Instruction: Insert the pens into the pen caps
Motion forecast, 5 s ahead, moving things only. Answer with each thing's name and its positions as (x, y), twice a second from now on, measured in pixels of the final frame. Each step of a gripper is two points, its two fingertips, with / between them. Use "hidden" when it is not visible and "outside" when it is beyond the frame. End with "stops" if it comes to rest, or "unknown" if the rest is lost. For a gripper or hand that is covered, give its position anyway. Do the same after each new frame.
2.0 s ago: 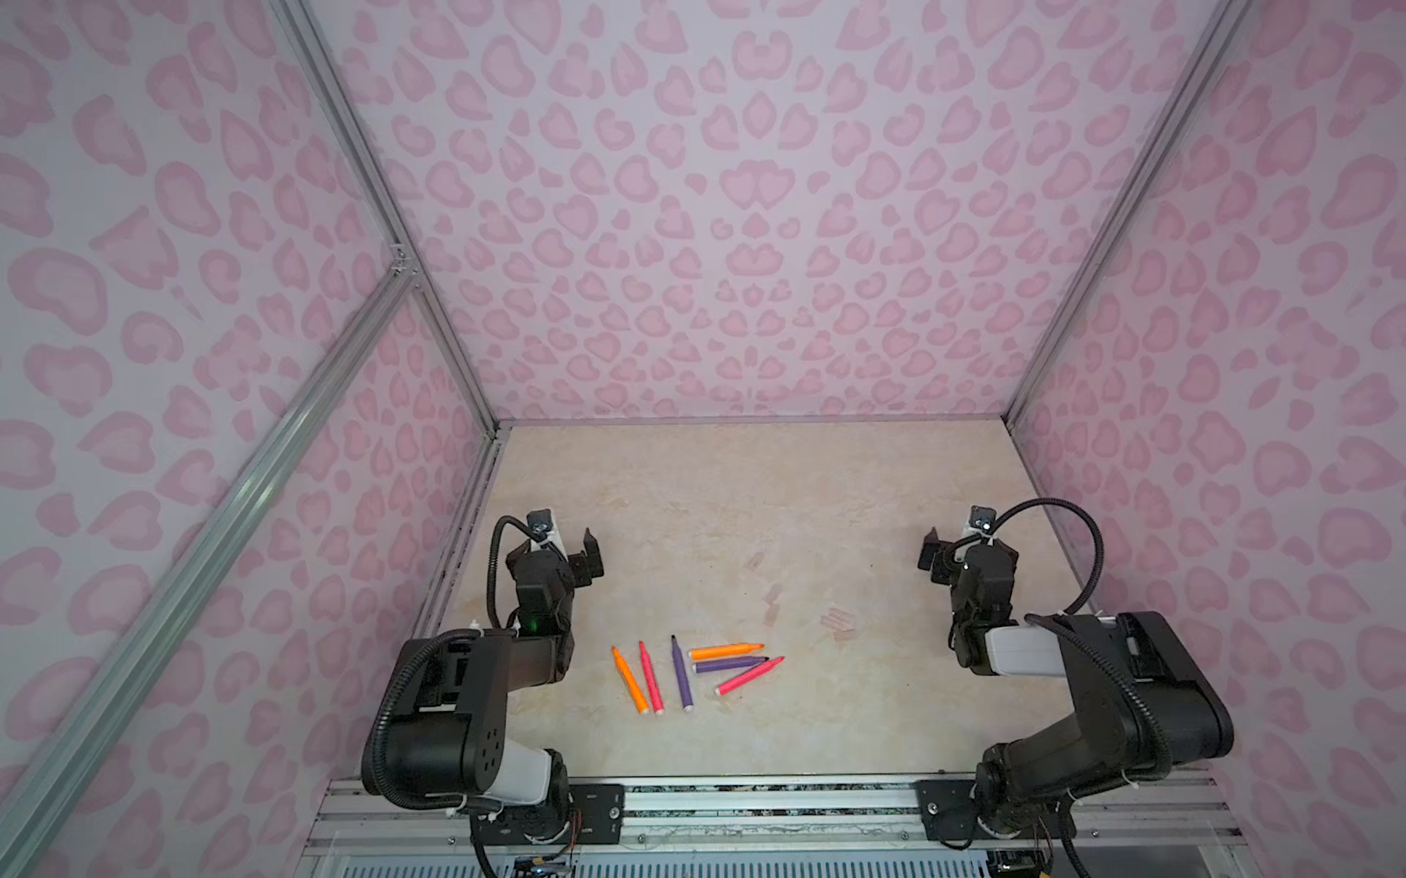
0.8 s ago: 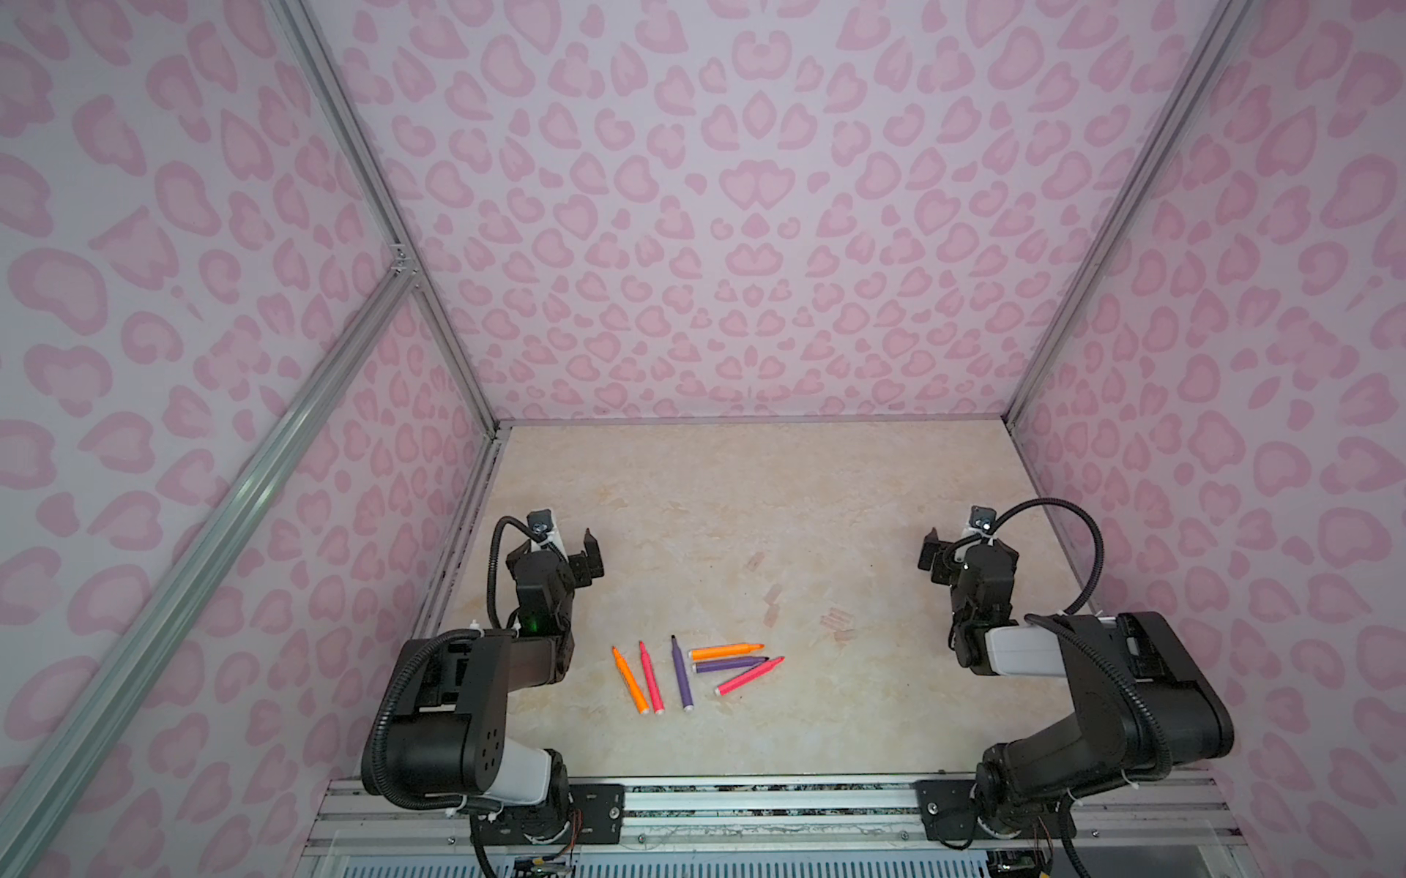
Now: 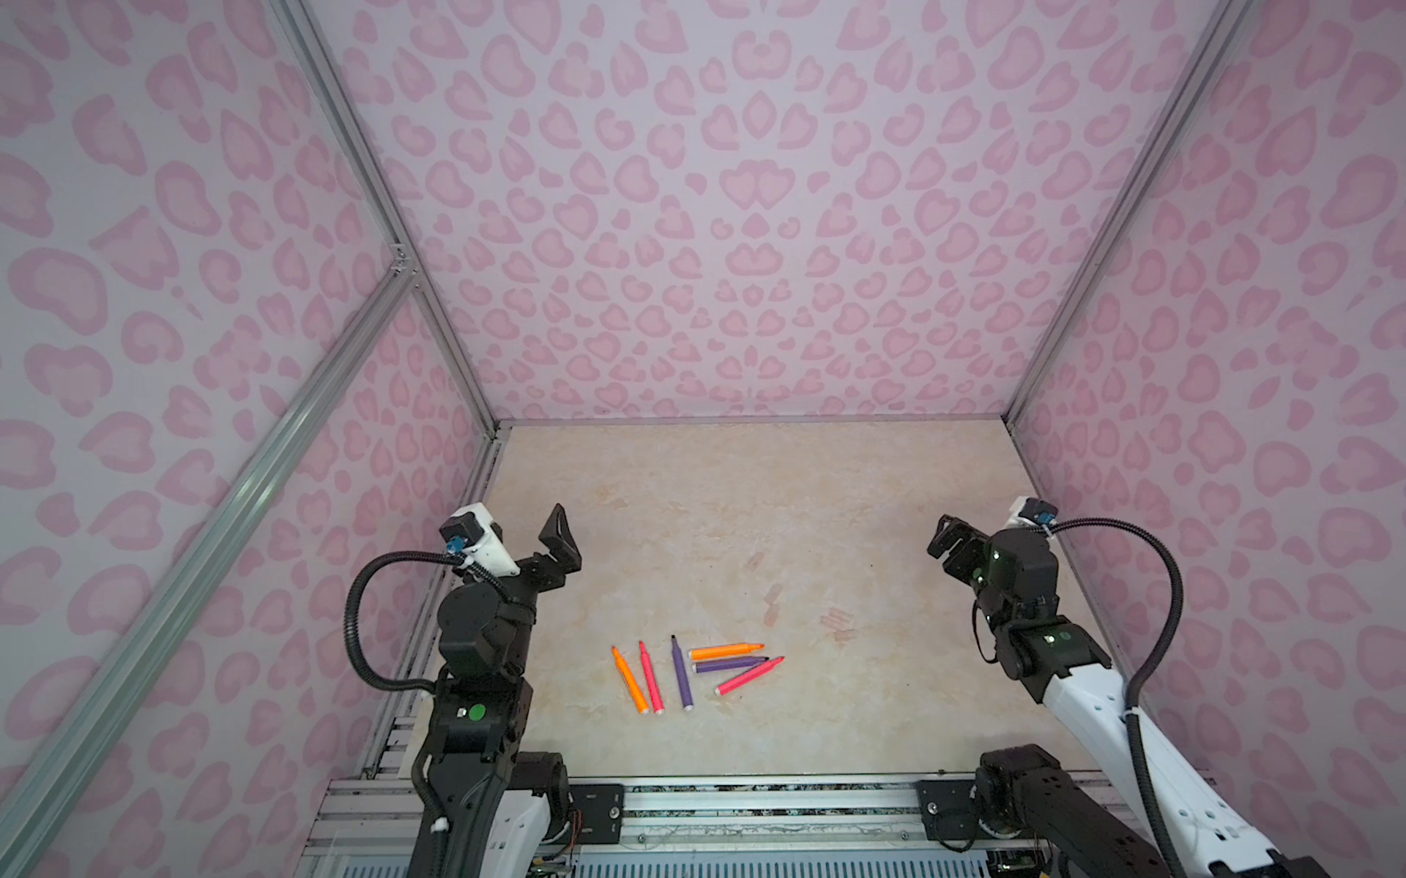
pink highlighter pen: (749, 676) (749, 676) (749, 676) (749, 676) (749, 676) (749, 676) hidden hidden hidden (778, 585) (734, 547)
robot's left gripper: (499, 524)/(559, 508) (514, 591)/(562, 572) (565, 599)/(608, 577) (646, 611)/(690, 611) (703, 670)/(744, 692) (728, 671)/(761, 693) (738, 681)/(765, 702) (757, 687)/(773, 700) (762, 689)/(769, 695) (763, 582)/(773, 586) (716, 573)/(725, 576)
robot's right gripper: (943, 519)/(994, 548) (948, 535)/(1004, 563) (960, 543)/(1014, 576) (945, 543)/(999, 572) (936, 538)/(988, 563) (942, 542)/(994, 567) (932, 544)/(984, 565) (931, 541)/(982, 561) (938, 547)/(991, 569) (931, 531)/(985, 555) (839, 523)/(878, 539)

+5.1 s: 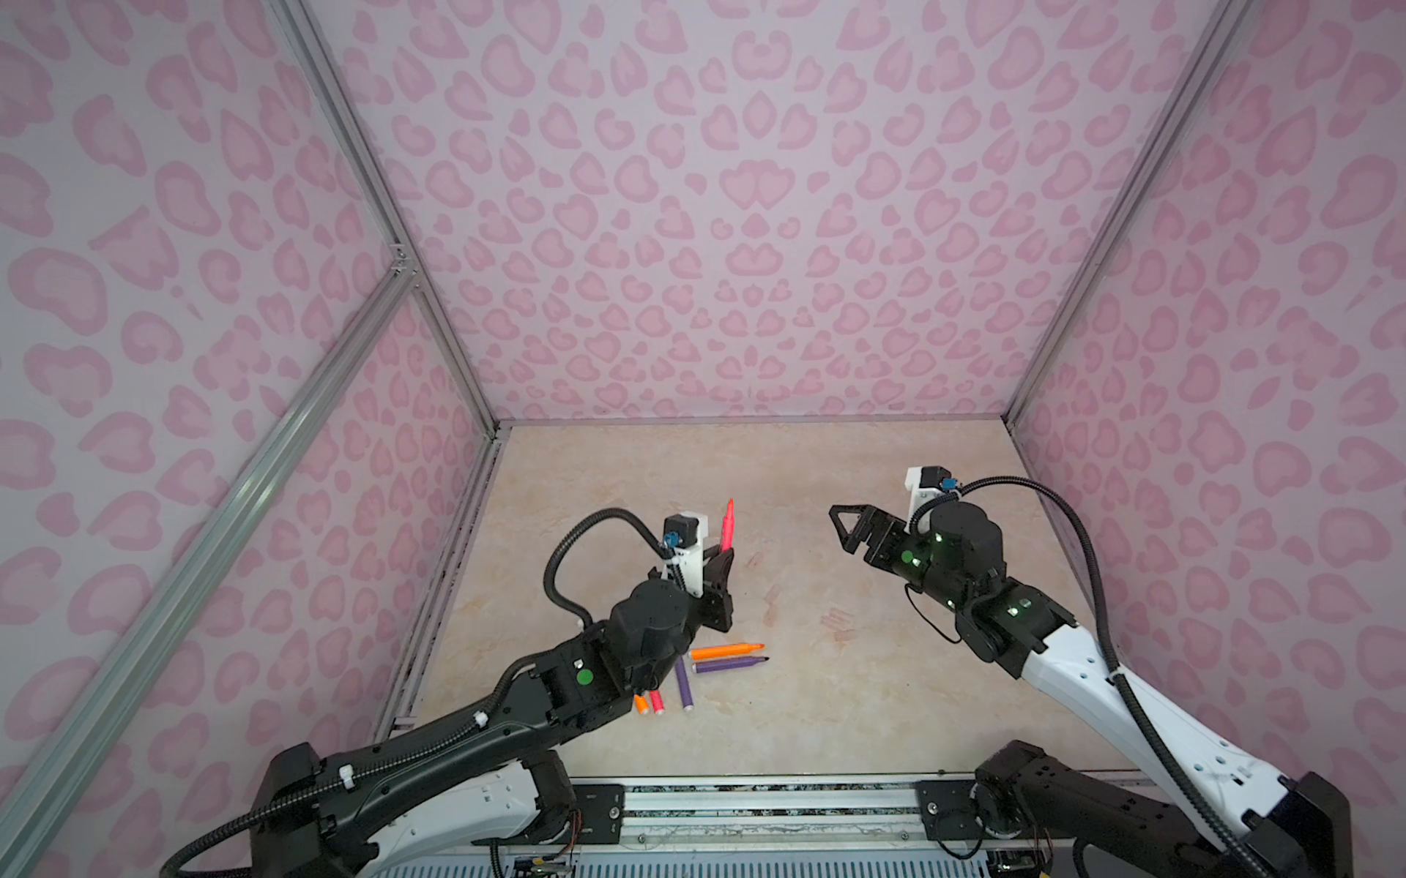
pink highlighter pen: (725, 540) (770, 553) (785, 566) (787, 564) (785, 565) (759, 561) (717, 552) (678, 546) (657, 553) stops
robot's left gripper: (722, 547)/(732, 550) (773, 566)/(781, 569) (783, 574)/(790, 578) (786, 572)/(793, 577) (786, 573)/(793, 577) (781, 575)/(793, 582) (779, 577)/(782, 578) (654, 552)/(662, 551) stops
robot's right gripper: (833, 509)/(871, 526) (799, 541)/(825, 548) (782, 547)/(802, 547) (777, 552)/(787, 552) (779, 555)/(782, 555) (774, 557)/(778, 557) (767, 558)/(774, 559) (789, 555)/(819, 559) (764, 605)/(796, 605) (762, 612)/(788, 610) (774, 612)/(797, 610)

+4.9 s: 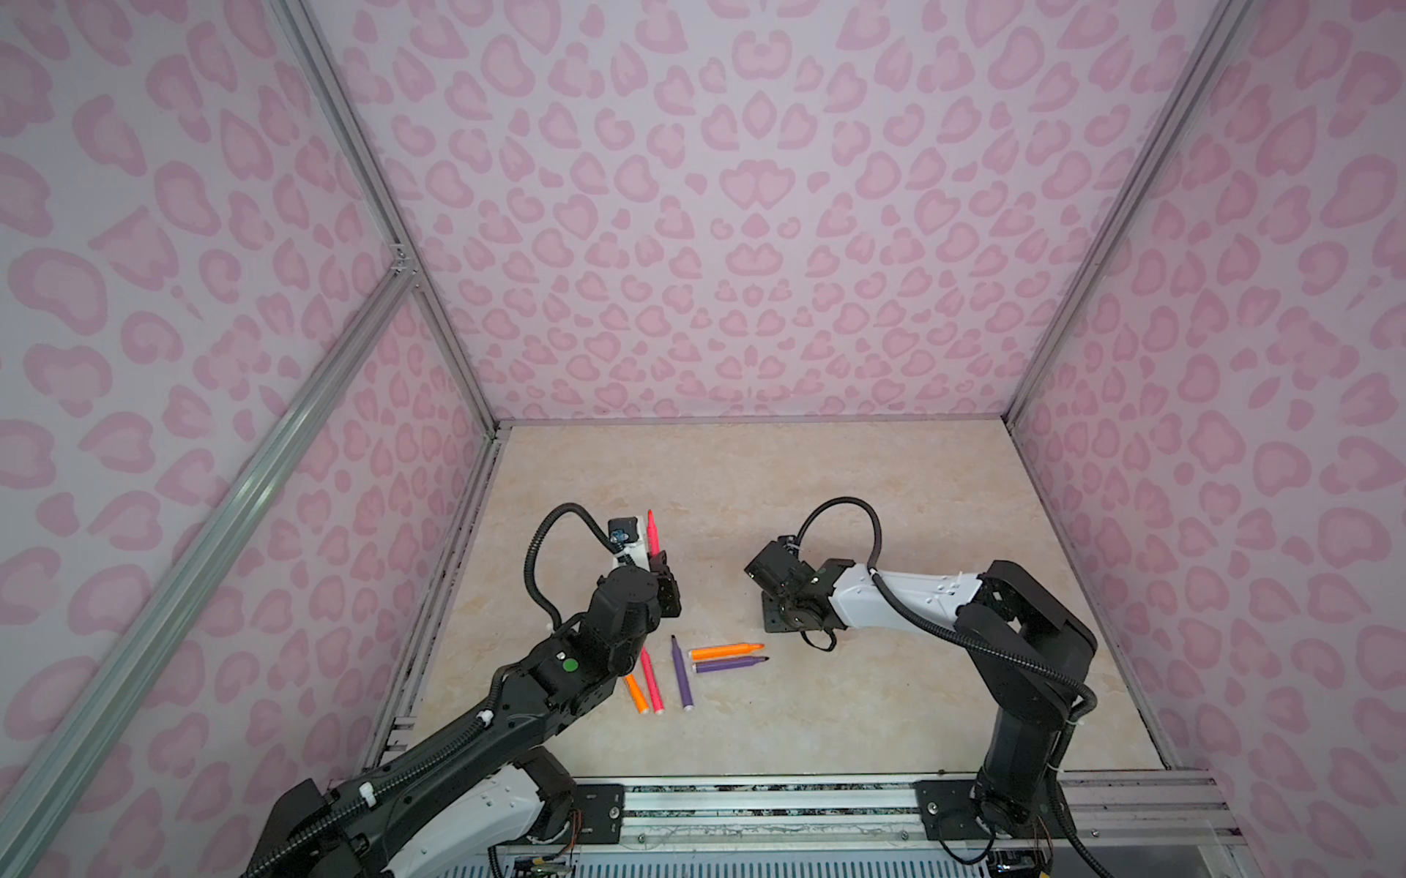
pink highlighter pen: (655, 549) (657, 550) (659, 551) (663, 553) (675, 549) (712, 529) (817, 586) stops
robot's left gripper: (655, 554)/(663, 554) (655, 554)/(663, 554) (659, 557)/(667, 557) (659, 560)/(667, 560) (670, 559)/(678, 560) (718, 535)/(725, 535) (822, 594)/(827, 599) stops
robot's right gripper: (773, 612)/(797, 611) (775, 610)/(794, 608) (778, 608)/(788, 607) (788, 607)/(795, 607) (817, 577)/(823, 577) (854, 512)/(860, 513) (861, 525)/(866, 526) (865, 521)/(870, 523) (850, 524)/(854, 525) stops

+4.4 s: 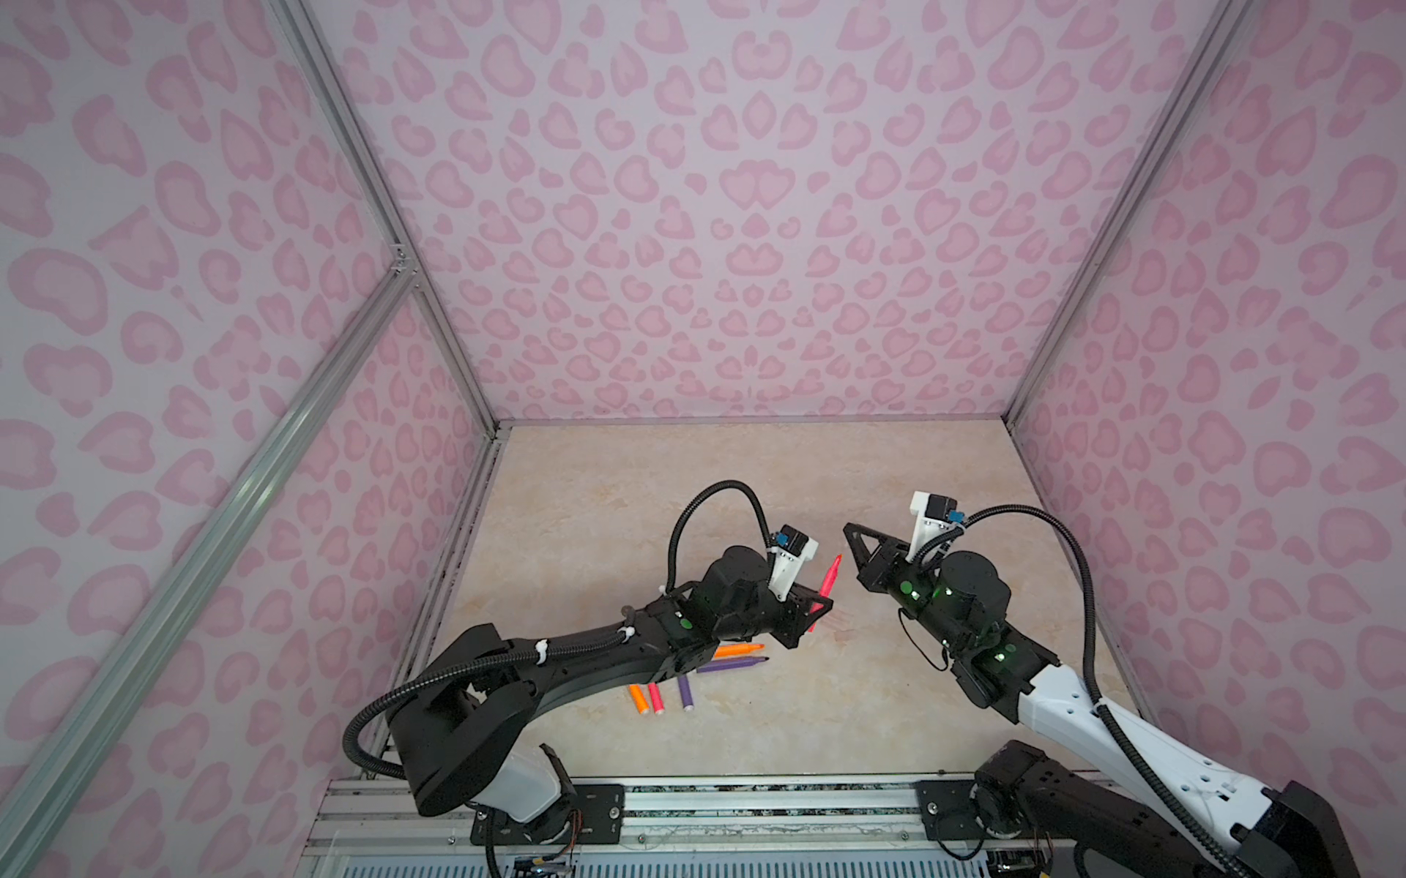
pink highlighter pen: (824, 590) (820, 590) (815, 590) (808, 590) (797, 592) (788, 593) (781, 580) (779, 572) (784, 575) (787, 577) hidden
translucent pink pen cap: (846, 531) (839, 535) (832, 538) (822, 541) (811, 547) (800, 549) (792, 539) (792, 534) (799, 539) stops
robot's left gripper: (826, 601)/(832, 606) (824, 596)/(829, 600) (820, 595)/(826, 599) (812, 593)/(818, 597) (800, 592)/(806, 596) (794, 586)/(800, 590) (786, 589)/(791, 593) (786, 576)/(793, 580) stops
robot's right gripper: (847, 526)/(851, 527) (842, 528)/(845, 529) (833, 532)/(837, 533) (822, 538)/(826, 538) (810, 544)/(813, 544) (799, 540)/(803, 540) (795, 544)/(799, 544) (818, 532)/(845, 529) (800, 525)/(830, 524) (791, 526)/(812, 526) (794, 522)/(813, 522)

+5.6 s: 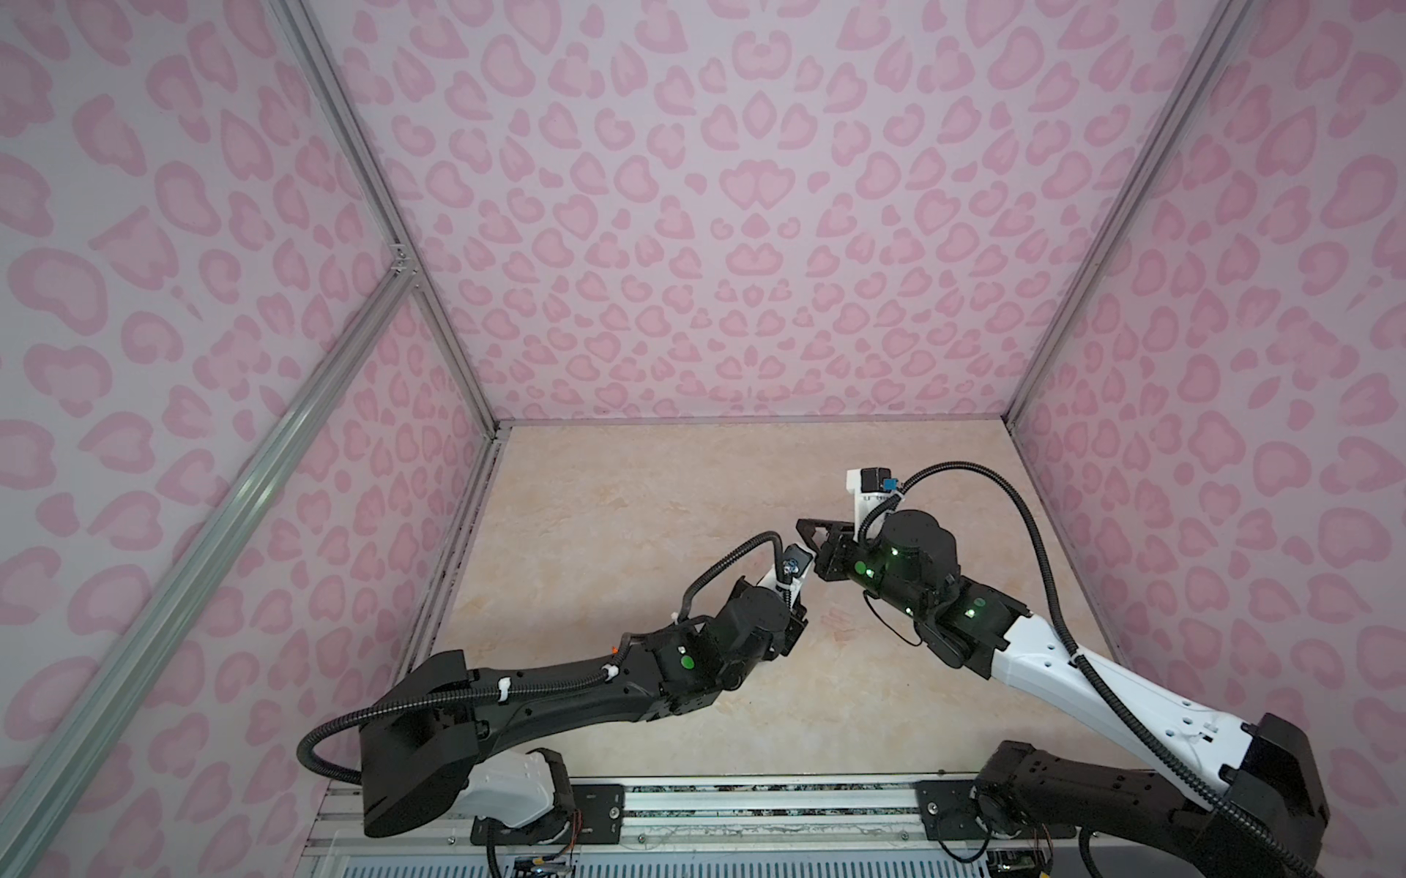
pink highlighter pen: hidden (782, 588) (776, 607) (776, 621) (760, 628) (761, 616) (764, 569) hidden hidden (628, 569) hidden
translucent pink pen cap: (815, 538) (802, 549) (796, 565) (794, 579) (778, 587) (777, 577) (773, 531) hidden hidden hidden hidden
robot's left gripper: (793, 577)/(800, 583) (785, 581)/(791, 586) (785, 603)/(790, 608) (788, 612)/(793, 617) (761, 611)/(767, 616) (770, 615)/(776, 620) (762, 558)/(769, 560) (641, 563)/(648, 560) (625, 572)/(631, 570) (619, 577)/(637, 569) (628, 578)/(651, 568)
robot's right gripper: (798, 524)/(804, 524) (784, 528)/(789, 527) (778, 549)/(782, 548) (771, 556)/(775, 554) (758, 565)/(763, 564) (763, 567)/(768, 566) (778, 576)/(811, 570) (772, 573)/(809, 570) (759, 588)/(796, 586) (761, 587)/(799, 585) (768, 582)/(809, 580)

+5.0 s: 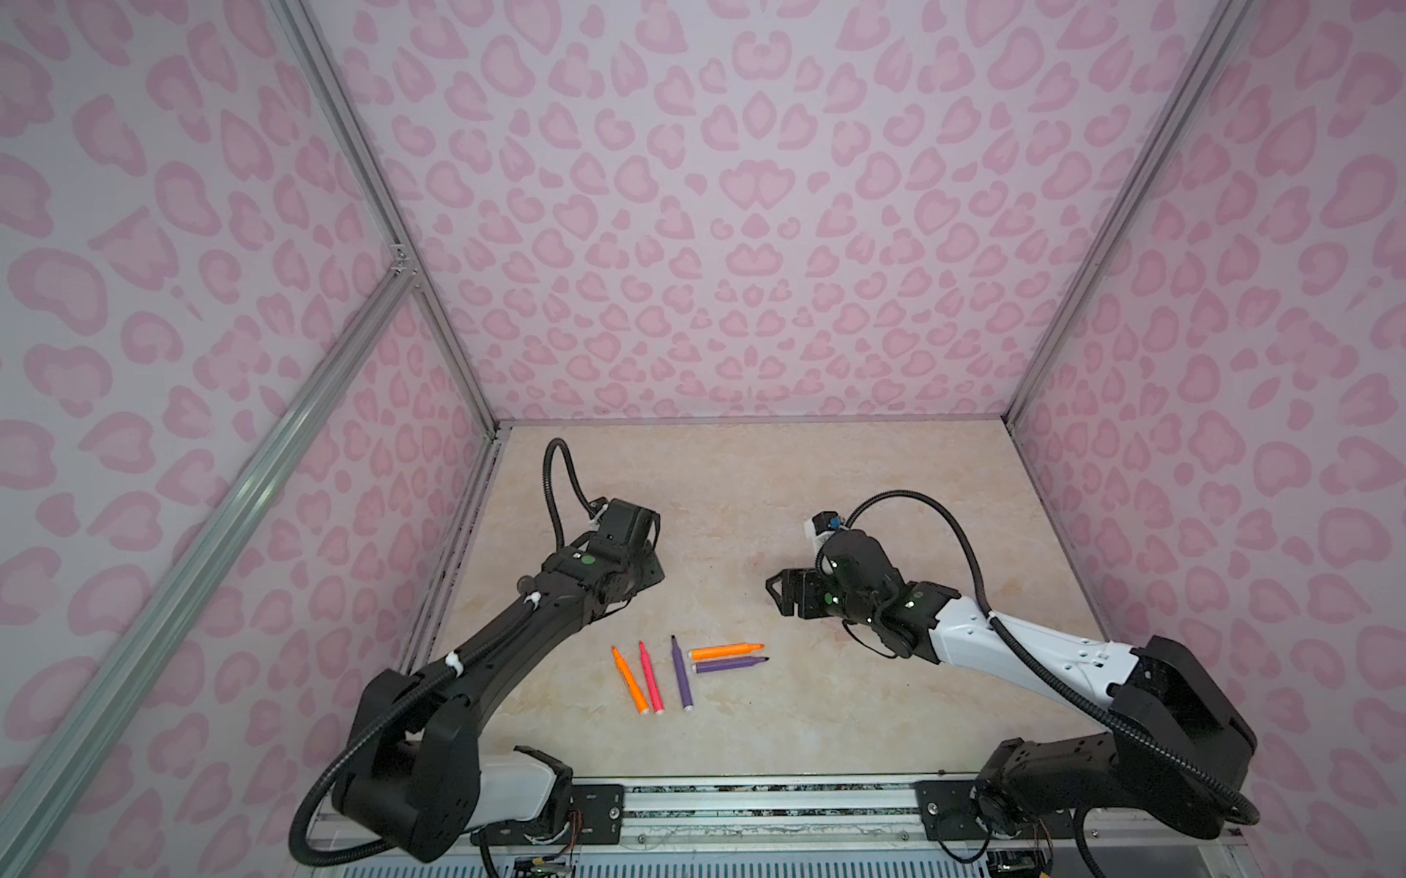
purple highlighter pen: (681, 672) (681, 672) (681, 672) (681, 672) (681, 672) (683, 666) (701, 603) (733, 546) (756, 559) (777, 570) (787, 575)
robot's left gripper: (627, 574)/(650, 564) (643, 638)/(667, 629) (664, 666)/(687, 662) (671, 670)/(691, 667) (675, 664)/(686, 662) (676, 663)/(685, 662) (701, 576)/(709, 575) (729, 545)/(736, 545) (764, 551)/(770, 554) (780, 561)/(786, 565) (794, 570)/(800, 575)
robot's right gripper: (767, 584)/(808, 581) (775, 580)/(816, 578) (773, 583)/(814, 580) (771, 584)/(812, 581) (772, 583)/(813, 579) (773, 582)/(814, 579) (799, 564)/(842, 563) (828, 543)/(868, 549) (800, 554)/(826, 558) (791, 558)/(810, 559) (785, 560)/(801, 559)

